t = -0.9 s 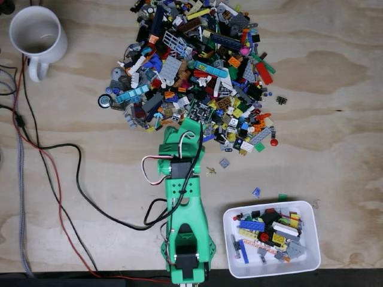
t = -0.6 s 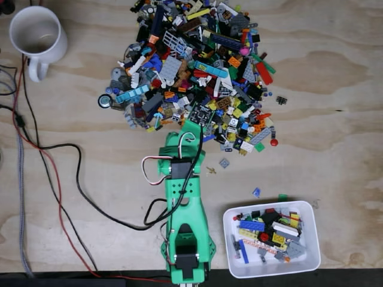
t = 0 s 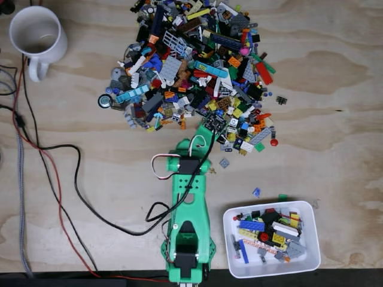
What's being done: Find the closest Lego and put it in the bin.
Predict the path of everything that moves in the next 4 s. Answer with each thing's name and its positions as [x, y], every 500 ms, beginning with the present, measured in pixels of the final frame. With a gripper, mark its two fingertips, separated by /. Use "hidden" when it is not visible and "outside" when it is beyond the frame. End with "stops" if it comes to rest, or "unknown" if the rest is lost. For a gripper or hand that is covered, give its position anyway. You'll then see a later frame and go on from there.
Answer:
small gray square Lego plate: [224, 163] hidden hidden hidden hidden hidden hidden [253, 258] [253, 258]
gripper: [193, 156]/[185, 163] [225, 163]/[216, 169] [228, 166]/[219, 171] [226, 165]/[218, 170] [223, 166]/[219, 169] [235, 154]/[229, 156] [275, 217]/[268, 216] [281, 230]/[266, 228] [217, 173]/[209, 180]

